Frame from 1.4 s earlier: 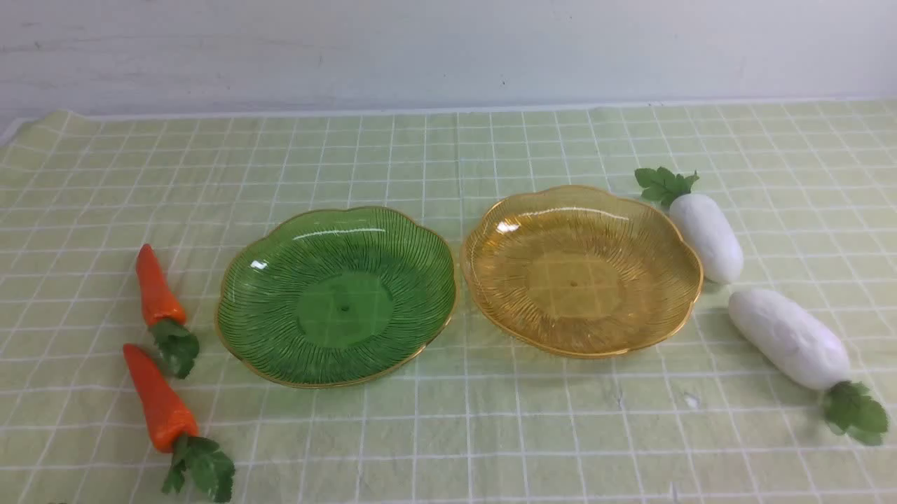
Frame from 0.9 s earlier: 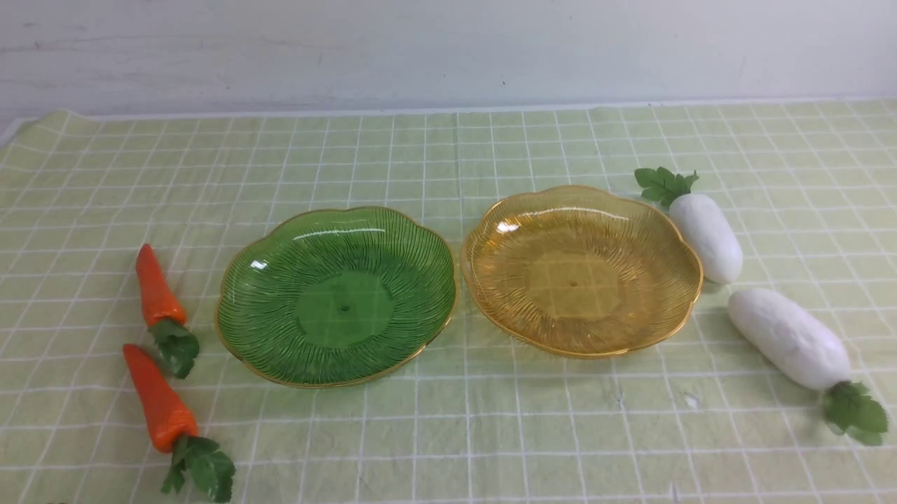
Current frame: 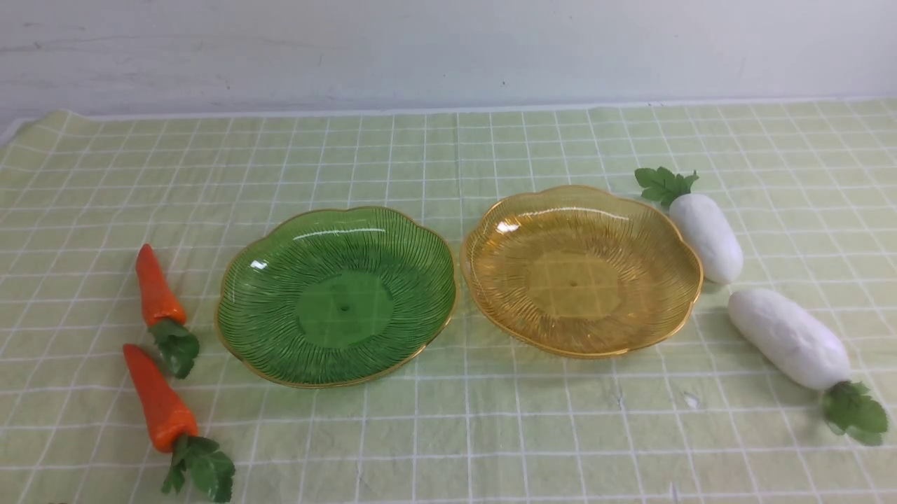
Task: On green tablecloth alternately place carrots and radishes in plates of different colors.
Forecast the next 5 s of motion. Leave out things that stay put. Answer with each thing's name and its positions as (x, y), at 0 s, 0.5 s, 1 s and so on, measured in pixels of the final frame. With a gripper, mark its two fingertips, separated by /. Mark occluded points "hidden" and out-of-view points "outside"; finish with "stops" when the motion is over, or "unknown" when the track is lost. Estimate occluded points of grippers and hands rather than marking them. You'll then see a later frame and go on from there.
white radish with leaves: (805, 357) (805, 357) (805, 357) (805, 357) (805, 357) (805, 357) (799, 361) (765, 320) (687, 268) (626, 265) (576, 269)
robot's right gripper: outside outside outside outside (853, 398)/(854, 398) (792, 301)/(828, 295) (755, 366)/(820, 351) (799, 366)/(856, 359) (644, 277)/(690, 276) (623, 266)/(671, 264) (671, 184)/(732, 180)

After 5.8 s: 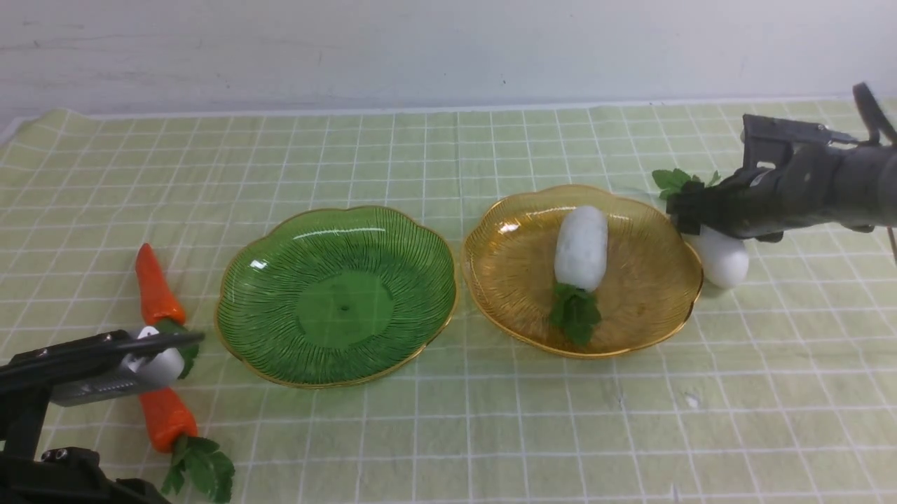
orange carrot with leaves: (175, 423) (175, 423) (175, 423) (175, 423) (175, 423) (175, 423) (175, 404) (187, 338) (227, 311) (292, 337) (292, 337)
white radish with leaves: (706, 230) (735, 209) (670, 255) (653, 266) (636, 277) (619, 288) stops
robot's left gripper: outside outside outside outside (44, 453)/(102, 437) (135, 416)/(179, 396) (156, 440)/(196, 423) (23, 346)/(73, 334) (228, 314)/(266, 313) (208, 270)/(275, 269) (96, 275)/(161, 254)
robot's right gripper: (677, 219)/(727, 223) (771, 147)/(821, 157) (635, 233)/(687, 235) (632, 256)/(687, 253) (740, 292)/(745, 291) (856, 452)/(856, 452) (851, 435)/(851, 435) (840, 423)/(840, 423) stops

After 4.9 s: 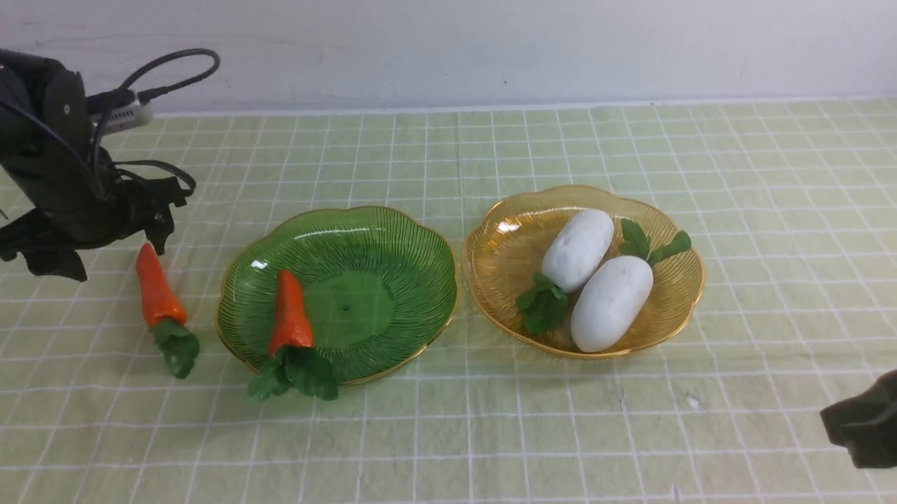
orange carrot with leaves: (165, 311) (165, 311) (129, 266) (294, 309) (346, 323) (356, 326) stops
robot's left gripper: (89, 263)/(157, 243) (130, 325)/(186, 308) (118, 266)/(154, 260) (287, 309)/(321, 309) (283, 312)/(343, 312) (283, 313)/(343, 313) (287, 313)/(337, 314) (317, 257)/(317, 257) (303, 209)/(303, 209) (211, 155)/(211, 155) (47, 271)/(47, 271)
robot's right gripper: (834, 424)/(834, 424) (834, 424)/(834, 424) (834, 424)/(834, 424) (833, 424)/(833, 424) outside outside outside outside outside outside outside

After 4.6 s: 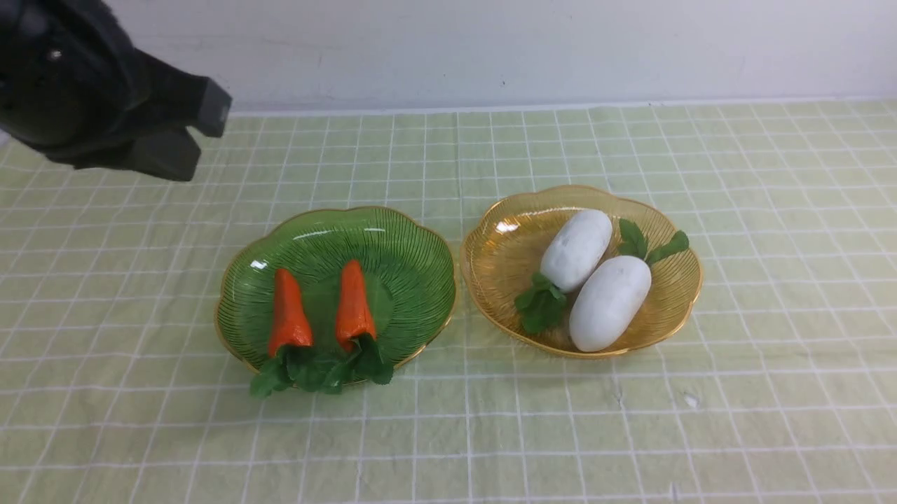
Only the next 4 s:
robot's left gripper: (189, 159)/(189, 159) (14, 346)/(14, 346) (25, 372)/(25, 372) (29, 360)/(29, 360) (50, 463)/(50, 463) outside outside stops

